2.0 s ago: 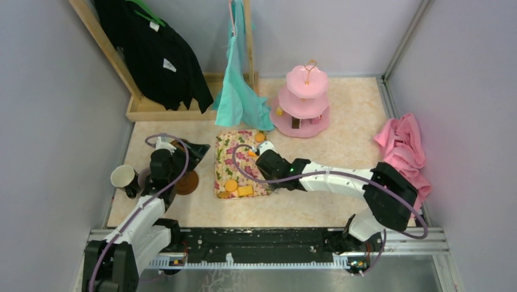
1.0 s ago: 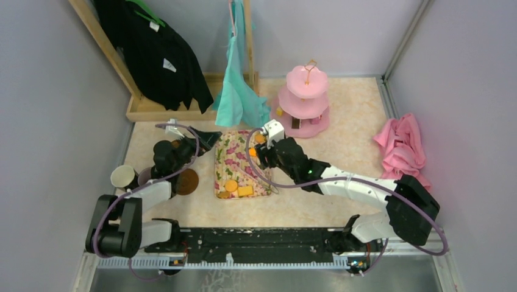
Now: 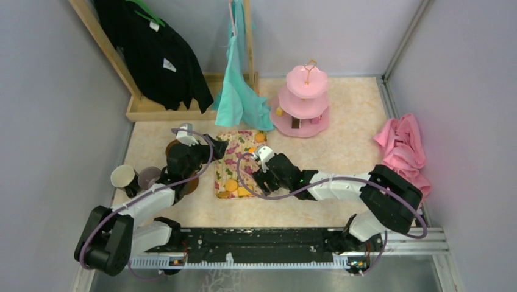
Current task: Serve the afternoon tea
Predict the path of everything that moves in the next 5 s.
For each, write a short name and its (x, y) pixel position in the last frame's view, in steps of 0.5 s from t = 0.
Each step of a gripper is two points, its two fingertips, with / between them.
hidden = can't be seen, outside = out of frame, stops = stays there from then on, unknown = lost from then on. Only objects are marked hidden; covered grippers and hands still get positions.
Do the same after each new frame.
metal tongs: (265, 174) (264, 174) (263, 174) (262, 174) hidden hidden (265, 169) (268, 163) (270, 161) (269, 164) (266, 166)
robot's right gripper: (258, 184)/(269, 173) (258, 185)/(268, 174) (259, 185)/(265, 177) (261, 183)/(265, 178) (264, 179)/(270, 175) (270, 179)/(275, 175) (272, 174)/(276, 171) (274, 165)/(279, 162) (274, 162)/(278, 160) (273, 166)/(276, 164) (269, 172)/(272, 169)

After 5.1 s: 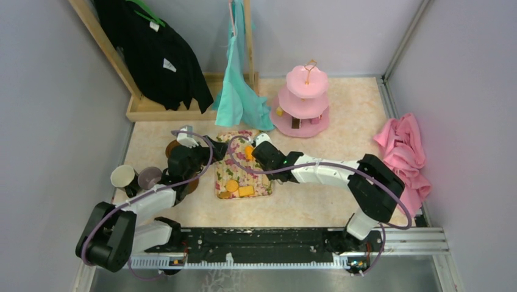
orange fish-shaped pastry: (250, 152) (250, 151) (249, 151) (247, 151) (245, 151) hidden hidden hidden (244, 148) (250, 141) (273, 127)
robot's right gripper: (269, 171)/(273, 169) (265, 174)/(271, 171) (262, 178)/(270, 174) (260, 178)/(268, 174) (259, 177)/(266, 174) (256, 177)/(264, 173) (253, 175)/(260, 171) (256, 172)/(260, 170) (258, 169)/(261, 167) (265, 168)/(269, 166) (285, 157)/(290, 155)

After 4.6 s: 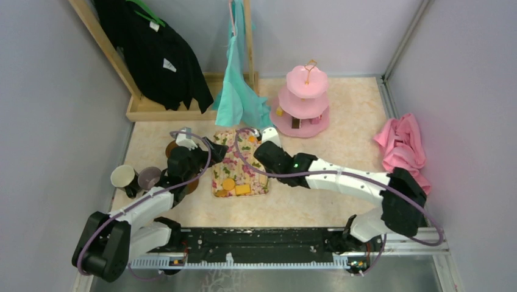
orange fish-shaped pastry: (253, 139) (280, 123) (302, 93) (315, 81) (316, 79) (316, 75) (316, 72) hidden (313, 86) stops
metal tongs: hidden hidden hidden hidden hidden hidden hidden hidden (315, 105) (310, 114) (305, 123)
robot's left gripper: (213, 152)/(227, 147) (216, 151)/(230, 146) (219, 152)/(233, 147) (221, 151)/(235, 147) stops
robot's right gripper: (269, 165)/(273, 163) (291, 153)/(296, 151) (311, 125)/(316, 125) (316, 115)/(321, 115) (319, 114)/(324, 114) (319, 106)/(324, 106) (316, 104)/(321, 103) (316, 103)/(322, 103) (316, 103)/(324, 103) (318, 101)/(324, 101) (315, 111)/(319, 111)

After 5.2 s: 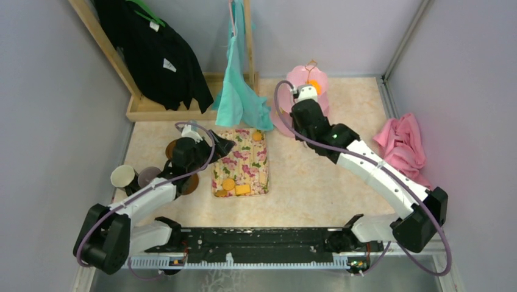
round orange biscuit: (258, 136) hidden hidden (258, 136) (258, 136) (258, 136) (256, 137) (251, 142) hidden (238, 158) (238, 156)
metal tongs: (303, 127) (284, 137) (264, 146) (264, 144) (266, 143) (265, 144) (264, 147) (260, 150) hidden hidden (254, 169)
robot's left gripper: (220, 149)/(234, 142) (223, 150)/(238, 142) (227, 143)/(240, 135) (221, 144)/(234, 136) (216, 152)/(229, 144) (213, 156)/(226, 147) (213, 160)/(226, 151) stops
robot's right gripper: (298, 126)/(302, 125) (281, 152)/(285, 151) (263, 160)/(265, 159) (265, 148)/(267, 147) (267, 147)/(270, 146) (268, 149)/(270, 148) (266, 151)/(268, 150) (260, 155)/(263, 154) (255, 161)/(258, 160) stops

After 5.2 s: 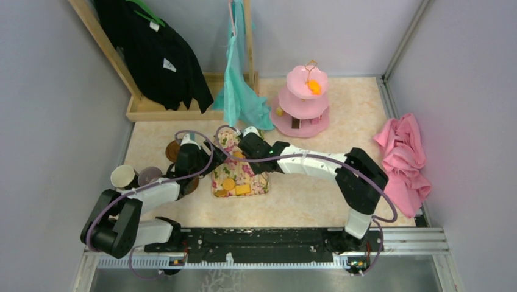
round orange biscuit: (238, 155) (238, 155) (238, 156) (238, 156) (237, 156) (236, 157) (234, 157) (238, 152) (245, 142) (253, 132) (266, 113)
metal tongs: (254, 169) (253, 170) (252, 171) (251, 172) (250, 173) (249, 172) (247, 171) (251, 167) (258, 160) (266, 153) (276, 136)
robot's right gripper: (255, 168)/(259, 165) (255, 175)/(260, 173) (253, 177)/(258, 174) (253, 180)/(259, 176) (255, 183)/(261, 179) (251, 180)/(257, 176) (249, 179)/(256, 175) (250, 177)/(254, 174) (255, 175)/(259, 172) (265, 161)/(271, 158) (284, 131)/(291, 129)

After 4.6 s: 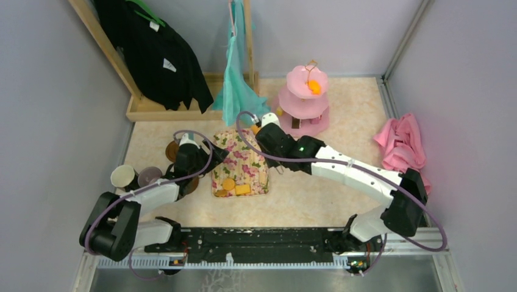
round orange biscuit: (255, 129) (270, 107) (284, 85) (292, 79) (296, 78) hidden hidden hidden hidden (296, 81) hidden
metal tongs: (268, 152) (280, 130) (291, 108) (298, 101) (303, 98) (302, 96) (302, 96) (302, 95) (306, 94) (309, 93) (298, 106)
robot's right gripper: (269, 156)/(274, 154) (287, 124)/(294, 122) (291, 113)/(298, 112) (293, 106)/(299, 105) (300, 105)/(306, 104) (298, 103)/(306, 103) (298, 103)/(307, 102) (298, 103)/(306, 102) (299, 102)/(308, 101) (302, 100)/(310, 100) (300, 106)/(307, 105)

